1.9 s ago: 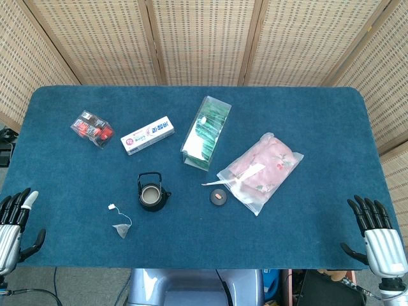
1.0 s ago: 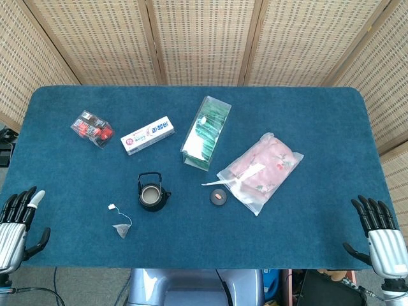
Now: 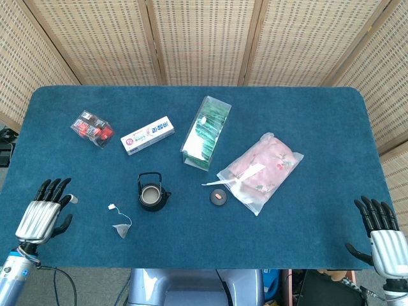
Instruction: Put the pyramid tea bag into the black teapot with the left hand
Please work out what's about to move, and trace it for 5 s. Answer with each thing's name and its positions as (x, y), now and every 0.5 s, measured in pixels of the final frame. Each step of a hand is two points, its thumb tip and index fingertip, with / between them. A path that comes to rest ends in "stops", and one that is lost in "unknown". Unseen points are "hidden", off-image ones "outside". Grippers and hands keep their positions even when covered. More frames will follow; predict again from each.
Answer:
left robot hand: (71, 215)/(76, 201) (85, 213)/(88, 202) (97, 210)/(98, 203) (104, 210)/(105, 203) (108, 212)/(110, 205) (110, 212)/(111, 206) (111, 212)/(112, 206) (112, 211)/(113, 207) (113, 210)/(113, 208) (113, 207)/(112, 205) (115, 196)/(115, 194)
right robot hand: (347, 245)/(356, 201) (348, 244)/(357, 200) (349, 244)/(358, 200) (351, 245)/(360, 201) (353, 246)/(362, 201) stops

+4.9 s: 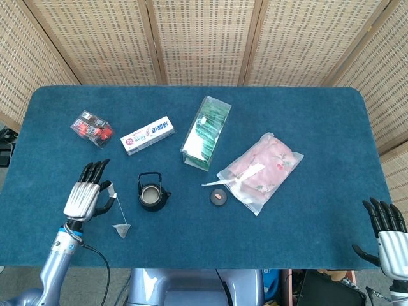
pyramid tea bag: (122, 229) (131, 219) (143, 195) (149, 186) (147, 194) stops
left robot hand: (113, 197)/(113, 195) (122, 191)/(122, 189) (130, 184)/(129, 182) (134, 184)/(133, 181) (131, 191)/(130, 189) (123, 204)/(122, 202) (116, 217)/(116, 212) (111, 219)/(118, 200) (112, 216)/(124, 196) (121, 217)/(139, 195) (129, 216)/(146, 198)

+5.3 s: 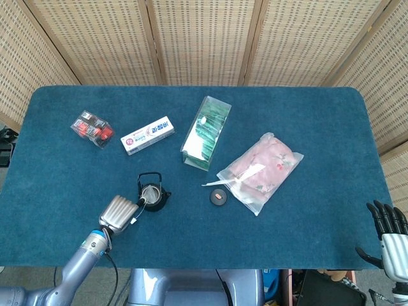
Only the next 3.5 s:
left robot hand: (133, 215)/(147, 200) (135, 215)/(149, 198) (131, 213)/(147, 198) (134, 214)/(147, 198) (133, 215)/(146, 196) (122, 212)/(136, 188) (89, 209)/(97, 181) (62, 219)/(59, 185)
right robot hand: (357, 249)/(368, 204) (356, 249)/(367, 204) (357, 248)/(368, 204) (357, 249)/(368, 204) (356, 248)/(368, 204) (356, 248)/(367, 203) (353, 246)/(362, 202) (346, 245)/(353, 201)

